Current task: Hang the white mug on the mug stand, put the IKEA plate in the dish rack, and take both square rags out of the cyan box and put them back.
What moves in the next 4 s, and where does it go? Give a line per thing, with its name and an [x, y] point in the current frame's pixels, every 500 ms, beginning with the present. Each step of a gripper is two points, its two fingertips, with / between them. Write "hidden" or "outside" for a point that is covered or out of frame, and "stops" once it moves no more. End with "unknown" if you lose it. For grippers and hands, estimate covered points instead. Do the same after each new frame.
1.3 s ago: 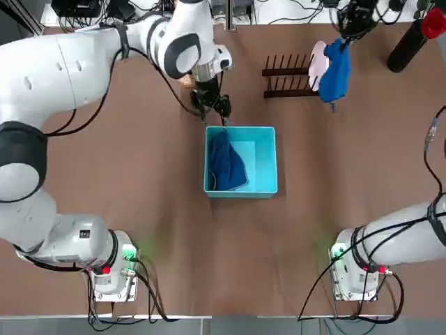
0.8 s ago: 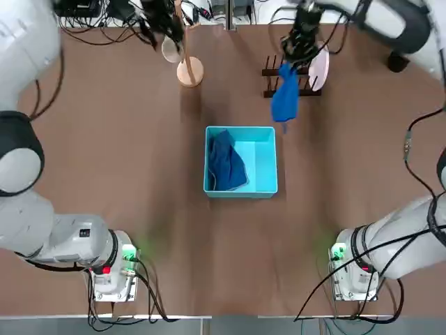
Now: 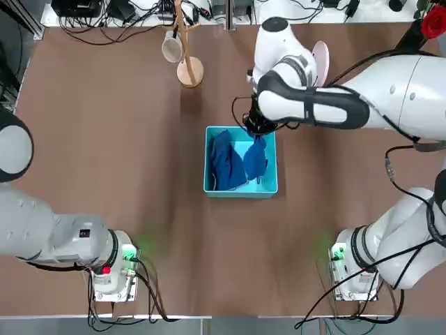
blue square rag: [255, 160] [257, 175] [261, 169] [262, 165] [261, 162] stops
right gripper: [254, 139]/[259, 140] [258, 156]/[262, 157] [263, 150]/[267, 151] [285, 114]/[296, 117] [312, 73]/[331, 77] [339, 31]/[365, 37] [374, 14]/[400, 18] outside outside

